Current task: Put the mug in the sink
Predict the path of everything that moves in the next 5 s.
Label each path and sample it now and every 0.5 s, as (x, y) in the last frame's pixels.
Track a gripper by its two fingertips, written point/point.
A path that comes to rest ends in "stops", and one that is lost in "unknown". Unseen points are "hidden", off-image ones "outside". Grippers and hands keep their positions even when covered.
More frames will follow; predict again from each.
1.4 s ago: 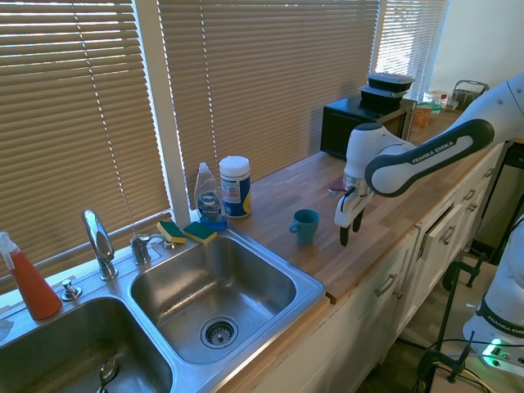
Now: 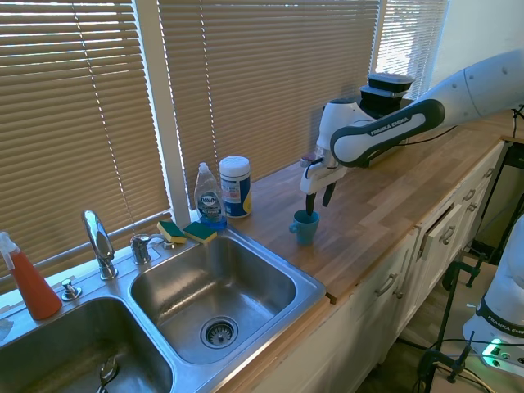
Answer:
teal mug: (305, 227) (305, 227) (305, 226) (304, 226) (300, 224) (296, 221) (273, 224) (238, 242) (215, 264) (206, 284) (205, 296)
gripper: (323, 205)/(308, 214) (316, 213)/(301, 222) (315, 217)/(300, 226) (313, 218)/(303, 224) (308, 219)/(304, 221) (306, 219)/(305, 220) (287, 213)/(287, 213) (245, 237)/(245, 237) (223, 255)/(223, 255) (215, 279)/(215, 279) (214, 291)/(214, 291)

